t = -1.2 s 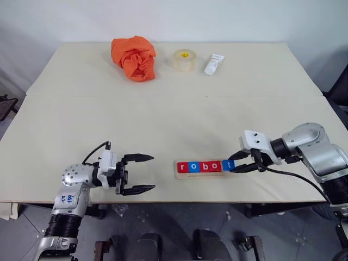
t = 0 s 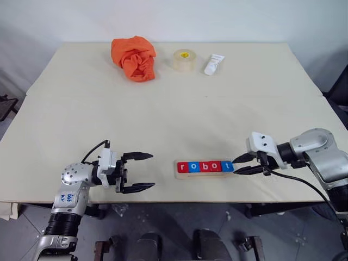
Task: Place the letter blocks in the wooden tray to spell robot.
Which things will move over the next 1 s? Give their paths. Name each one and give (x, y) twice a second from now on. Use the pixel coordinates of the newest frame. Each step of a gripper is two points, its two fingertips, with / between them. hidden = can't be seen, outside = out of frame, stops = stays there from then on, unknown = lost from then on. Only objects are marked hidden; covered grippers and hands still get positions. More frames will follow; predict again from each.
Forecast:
left gripper: (153, 156)/(155, 184) (153, 156)/(155, 184) (144, 145)/(150, 170)
right gripper: (232, 162)/(233, 172) (228, 166)/(228, 169) (247, 156)/(249, 177)

